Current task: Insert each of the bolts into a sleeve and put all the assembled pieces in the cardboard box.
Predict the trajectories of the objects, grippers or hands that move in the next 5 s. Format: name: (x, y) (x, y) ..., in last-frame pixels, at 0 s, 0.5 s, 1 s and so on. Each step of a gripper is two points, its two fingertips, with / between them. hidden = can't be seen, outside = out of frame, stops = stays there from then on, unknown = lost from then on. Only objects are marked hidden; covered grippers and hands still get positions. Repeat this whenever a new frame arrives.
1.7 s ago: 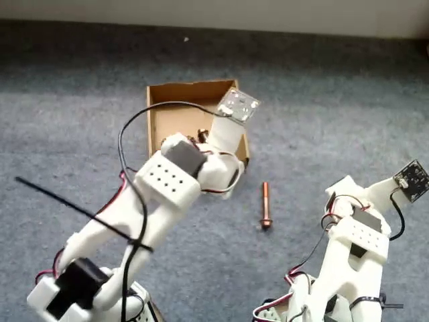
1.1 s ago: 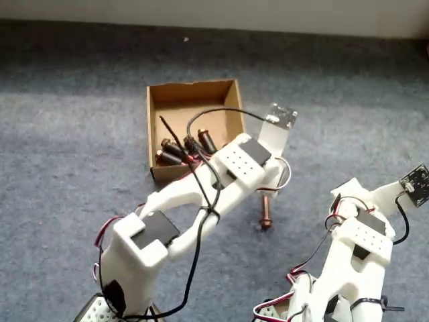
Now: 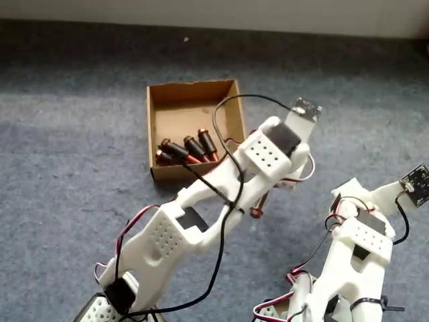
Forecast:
copper bolt: (264, 197) (237, 180) (211, 164) (173, 120) (144, 158) (139, 175) (147, 187) (147, 187) (147, 187) (149, 186) (151, 184)
left gripper: (263, 185)/(271, 190) (234, 169)/(243, 174) (205, 153)/(214, 158) (174, 117)/(184, 120) (152, 149)/(162, 150) (146, 167)/(156, 167) (118, 175)/(138, 178) (110, 182)/(134, 195) (121, 180)/(133, 198) (134, 177)/(137, 198) (148, 174)/(152, 192)

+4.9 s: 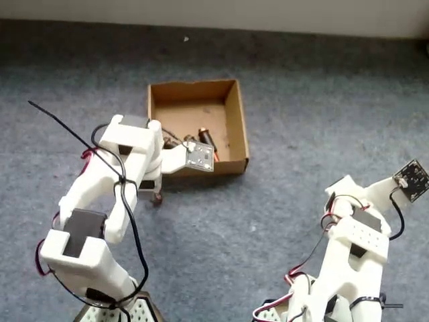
copper bolt: (151, 184) hidden hidden hidden hidden hidden hidden hidden hidden hidden (168, 161)
cardboard box: (197, 129) (197, 128) (198, 128) (198, 125) (199, 121) (199, 117) (199, 115) stops
left gripper: (147, 174)/(151, 192) (153, 174)/(158, 189) (158, 174)/(164, 187) (162, 171)/(167, 182) (164, 167)/(169, 177) (167, 163)/(171, 172) (168, 160)/(172, 169) (168, 158)/(172, 167) (167, 156)/(173, 163) (166, 155)/(174, 159) (163, 151)/(174, 152)
right gripper: (333, 195)/(343, 201) (333, 195)/(343, 201) (333, 195)/(343, 201) (333, 195)/(343, 201) (333, 195)/(343, 201) (333, 195)/(343, 201) (333, 195)/(343, 201) (333, 195)/(343, 201) (323, 188)/(334, 194) (299, 171)/(313, 175) (267, 162)/(284, 163)

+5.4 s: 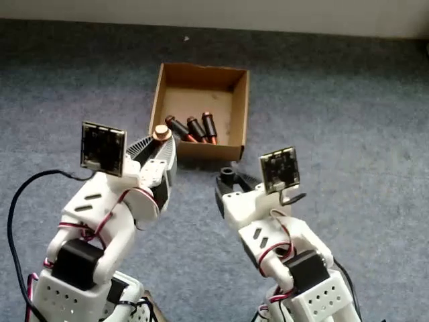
copper bolt: (163, 146) (160, 140) (166, 146) (173, 157) (180, 169) (204, 187) (218, 178) (231, 159) (231, 140) (226, 122) (224, 111)
black sleeve: (227, 179) (190, 193) (183, 182) (185, 185) (187, 189) (204, 188) (218, 179) (231, 160) (231, 143) (227, 127) (224, 118)
left gripper: (153, 135)/(170, 134) (145, 130)/(163, 127) (150, 137)/(168, 134) (159, 148)/(183, 148) (168, 160)/(198, 163) (152, 152)/(178, 155) (113, 189)/(137, 186) (117, 197)/(131, 196) stops
right gripper: (217, 178)/(235, 172) (179, 193)/(196, 182) (172, 183)/(190, 170) (176, 187)/(193, 175) (179, 192)/(196, 179) (194, 187)/(212, 177) (208, 177)/(227, 170) (221, 157)/(239, 151) (221, 140)/(239, 136) (219, 124)/(235, 121) (221, 125)/(236, 122)

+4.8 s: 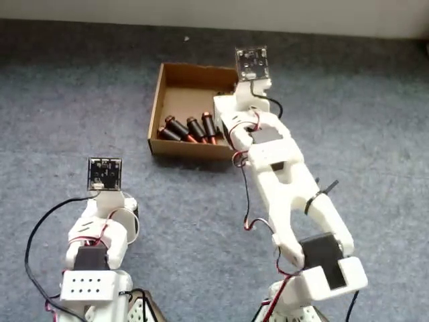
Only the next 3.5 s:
black sleeve: (225, 117) (224, 120) (224, 123) stops
right gripper: (217, 115)/(233, 112) (227, 140)/(240, 138) (238, 165)/(248, 164) (248, 189)/(256, 189) (258, 211)/(266, 211) (264, 225)/(272, 226) stops

